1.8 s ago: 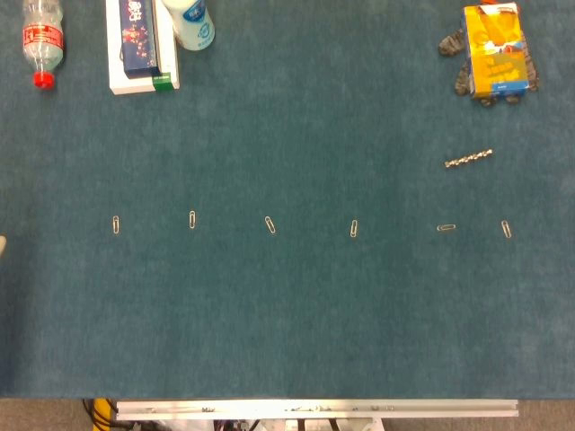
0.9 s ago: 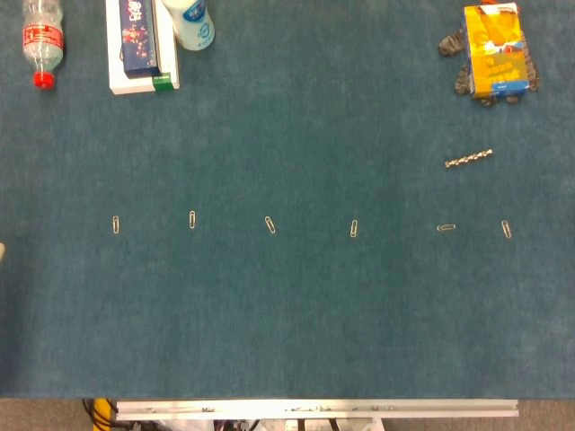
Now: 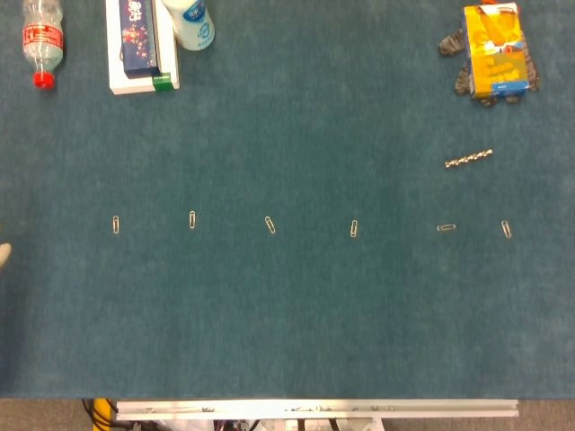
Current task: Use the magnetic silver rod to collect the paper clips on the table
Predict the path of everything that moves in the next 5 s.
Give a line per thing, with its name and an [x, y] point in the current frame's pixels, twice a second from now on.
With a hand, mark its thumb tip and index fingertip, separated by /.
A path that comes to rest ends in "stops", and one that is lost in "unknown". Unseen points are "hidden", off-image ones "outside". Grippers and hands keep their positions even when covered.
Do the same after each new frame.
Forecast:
right robot hand: outside outside [561, 163]/[555, 134] [544, 164]/[538, 139] [531, 164]/[525, 140] [518, 163]/[512, 140] [507, 163]/[500, 141] [497, 163]/[490, 143] [490, 162]/[483, 144] stops

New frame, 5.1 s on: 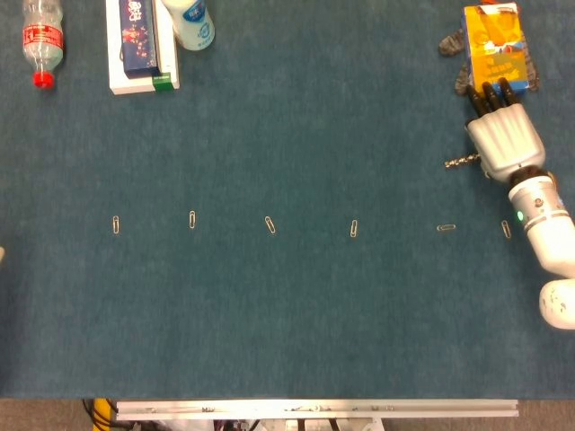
silver beaded magnetic rod: [468, 159] [468, 159] [468, 158] [467, 157] [469, 162] [475, 167] [486, 177] [504, 196] [523, 212] [529, 219] [528, 223]
left robot hand: [1, 250]/[0, 233] [0, 250]/[0, 233] [0, 250]/[0, 233] [1, 250]/[0, 233] [3, 251]/[0, 233] [5, 252]/[0, 234] [6, 252]/[0, 234] [8, 253]/[0, 235] [9, 254]/[0, 237] stops
right robot hand: [486, 161]/[481, 147] [485, 160]/[481, 148] [484, 159]/[480, 148] [484, 158]/[480, 148] [485, 161]/[480, 151] [489, 166]/[483, 156] [497, 177]/[491, 167] [516, 197]/[509, 187] [535, 213]/[529, 203] [541, 220]/[535, 209] [538, 225]/[532, 214]

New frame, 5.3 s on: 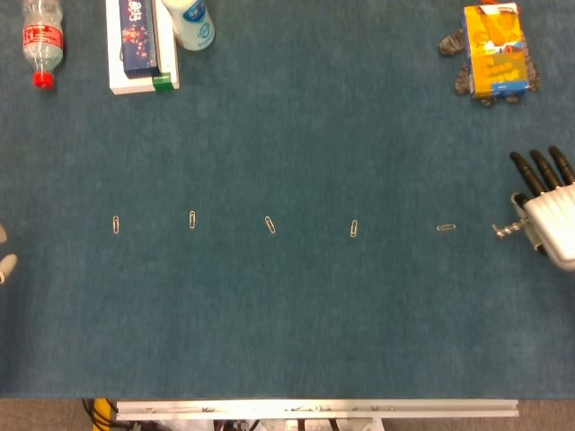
silver beaded magnetic rod: [521, 224] [490, 216] [473, 212] [469, 214] [455, 213] [427, 209] [406, 206] [390, 208] [375, 214] [372, 215] [360, 226]
metal paper clip: [497, 232] [466, 223] [452, 220] [449, 221] [435, 219] [408, 214] [388, 212] [373, 214] [358, 220] [356, 220] [346, 230]
metal paper clip: [447, 227] [447, 227] [447, 227] [450, 227] [439, 225] [411, 221] [392, 218] [376, 221] [361, 226] [359, 226] [349, 236]
metal paper clip: [354, 228] [354, 228] [354, 228] [354, 228] [354, 228] [354, 228] [354, 228] [354, 228] [354, 228] [352, 229] [343, 239]
right robot hand: [529, 226]/[524, 215] [496, 219]/[490, 209] [479, 215]/[472, 205] [474, 217]/[467, 207] [460, 215]/[453, 206] [431, 211]/[425, 201] [410, 208]/[403, 198] [393, 211]/[386, 201] [376, 216]/[369, 207] [374, 217]/[366, 208] [362, 228]/[353, 219]

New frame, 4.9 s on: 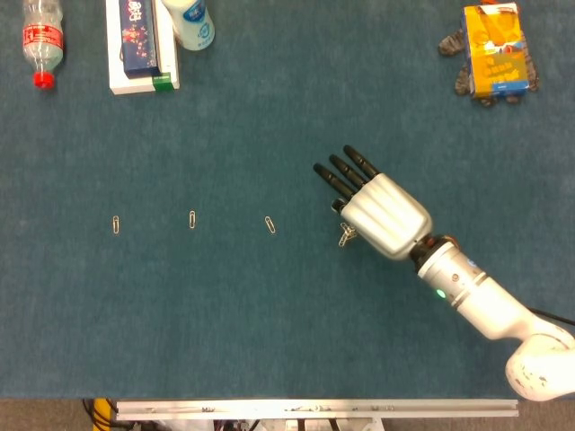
silver beaded magnetic rod: [360, 225] [358, 226] [365, 225] [373, 230] hidden hidden hidden hidden hidden [284, 273] [284, 273]
metal paper clip: [346, 230] [344, 231] [353, 233] [363, 238] hidden hidden hidden hidden hidden [304, 280] [304, 280]
metal paper clip: [349, 236] [348, 237] [356, 237] [364, 242] hidden hidden hidden hidden hidden [305, 284] [305, 284]
metal paper clip: [343, 239] [341, 241] [349, 240] [358, 245] [352, 251] [334, 257] hidden hidden hidden [305, 287] [305, 287]
right robot hand: [362, 228]/[354, 219] [359, 229]/[350, 221] [367, 228]/[358, 221] [374, 232]/[365, 224] [362, 238]/[353, 232] [339, 243]/[330, 238] [310, 253]/[301, 248] [287, 262]/[270, 257] [282, 264]/[239, 254] [311, 254]/[250, 230] [400, 232]/[337, 176]

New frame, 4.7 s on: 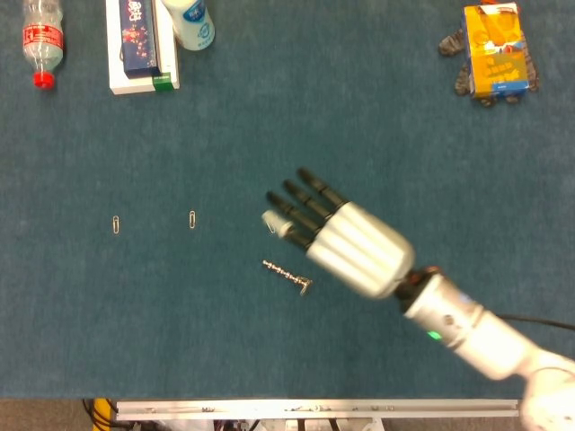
left robot hand: outside [2, 280]/[3, 249] [51, 286]/[59, 255] [98, 284]/[113, 263] [124, 274]/[162, 258] [141, 267]/[190, 243] [157, 267]/[202, 244] [170, 273]/[208, 257] [186, 279]/[222, 264] [196, 279]/[229, 264] [195, 279]/[228, 265]
right robot hand: [331, 246]/[266, 215] [447, 223]/[385, 149] [509, 200]/[474, 123] [564, 181]/[553, 100] outside outside outside outside outside outside outside

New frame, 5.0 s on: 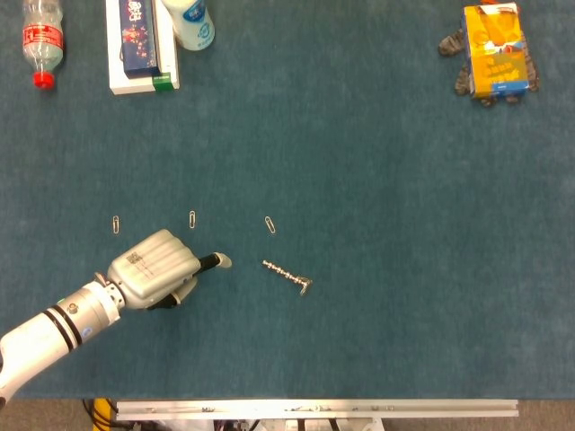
silver beaded magnetic rod: [284, 273] [284, 273] [284, 273] [284, 273] [284, 273] [284, 273] [284, 273] [284, 273] [281, 275] [275, 278] [272, 280]
metal paper clip: [305, 284] [305, 284] [305, 284] [305, 284] [305, 284] [305, 284] [305, 284] [305, 284] [301, 284] [295, 285] [293, 286]
left robot hand: [195, 279]/[228, 265] [197, 283]/[230, 268] [215, 284]/[249, 270] [233, 287]/[267, 274] [240, 286]/[272, 272] [241, 280]/[273, 268] [244, 277]/[274, 265] [247, 279]/[278, 266] [246, 278]/[271, 268] [245, 277]/[265, 272] [242, 278]/[261, 272]

